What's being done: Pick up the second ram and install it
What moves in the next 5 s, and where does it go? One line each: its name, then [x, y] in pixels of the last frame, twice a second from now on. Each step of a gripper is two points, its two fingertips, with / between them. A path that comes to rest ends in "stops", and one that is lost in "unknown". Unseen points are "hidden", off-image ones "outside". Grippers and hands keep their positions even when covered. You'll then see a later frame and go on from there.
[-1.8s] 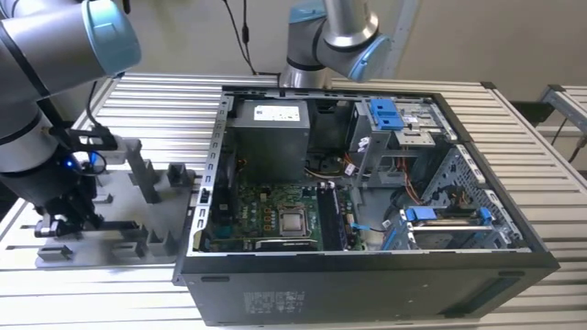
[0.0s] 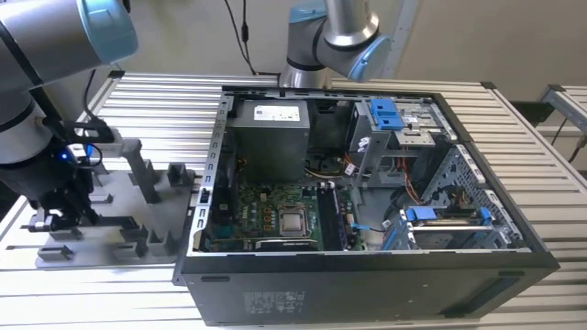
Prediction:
RAM stick: [90, 222] [88, 220] [87, 219] [86, 217] [85, 216] [84, 214] [82, 212] [80, 210] [79, 208] stops
gripper: [90, 220]/[89, 222] [88, 218]/[87, 220] [87, 216]/[86, 218] [86, 215]/[85, 217] [85, 214]/[84, 216] [84, 212]/[83, 215] [83, 210]/[82, 213] [81, 208]/[80, 210] [79, 206]/[78, 208] stops

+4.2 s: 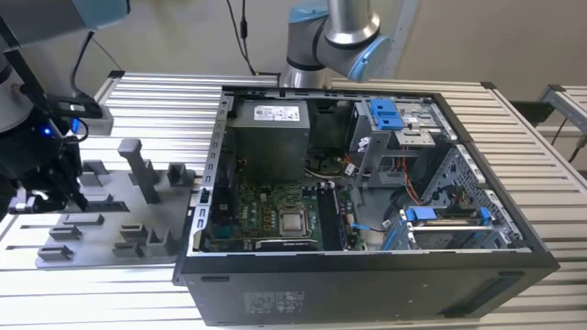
RAM stick: [79, 207] [78, 206] [76, 204] [75, 203] [74, 201] [72, 199] [70, 197] [69, 194] [67, 192] [65, 190] [64, 188]
gripper: [79, 205]/[78, 207] [78, 204]/[77, 206] [77, 203]/[76, 205] [76, 201]/[75, 203] [74, 199]/[73, 201] [73, 197]/[72, 199] [71, 194]/[70, 197] [69, 192]/[68, 194] [67, 190]/[66, 192] [66, 188]/[65, 190] [64, 186]/[63, 188]

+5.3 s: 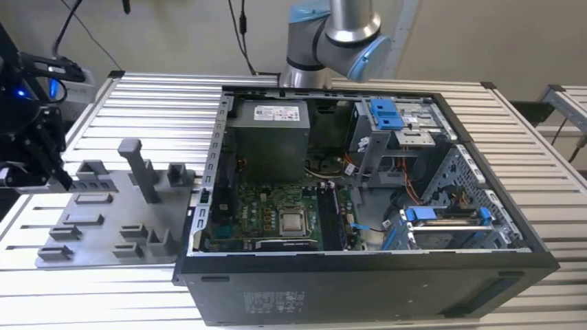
RAM stick: [62, 186] [60, 184] [58, 181] [56, 179] [54, 176] [52, 174] [50, 171] [48, 170] [46, 168] [44, 165] [41, 163]
gripper: [63, 184]/[62, 187] [61, 182]/[60, 184] [60, 180]/[58, 182] [58, 177]/[57, 180] [56, 175]/[55, 177] [54, 172]/[53, 175] [52, 170]/[51, 172] [51, 168]/[49, 170] [49, 165]/[47, 168] [47, 163]/[46, 165] [45, 161]/[44, 163]

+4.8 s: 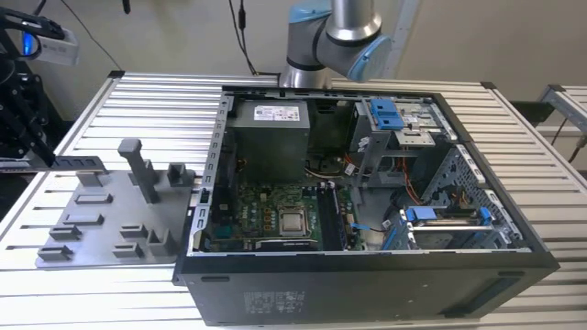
RAM stick: [42, 164] [40, 161] [38, 157] [35, 153] [33, 149] [31, 145] [28, 140] [26, 136] [23, 132] stops
gripper: [46, 162]/[45, 164] [44, 159]/[43, 161] [42, 156]/[41, 159] [38, 151]/[37, 154] [35, 147]/[34, 149] [31, 142]/[30, 144] [28, 138]/[26, 140] [25, 133]/[23, 136] [22, 129]/[20, 132] stops

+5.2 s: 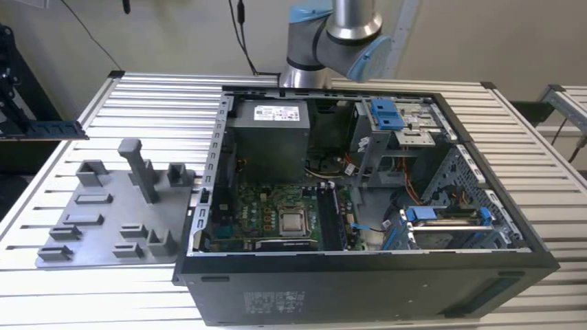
RAM stick: [22, 130] [28, 130] [33, 130] [39, 130] [45, 130] [52, 131] [59, 131] [66, 131] [73, 131] [80, 131] [86, 131]
gripper: [21, 128]/[20, 131] [24, 128]/[23, 131] [31, 128]/[29, 131] [38, 128]/[36, 131] [44, 129]/[43, 131] [52, 129]/[50, 131] [60, 129]/[59, 131] [67, 129]/[66, 131] [75, 129]/[73, 131] [81, 129]/[80, 131] [88, 129]/[87, 131]

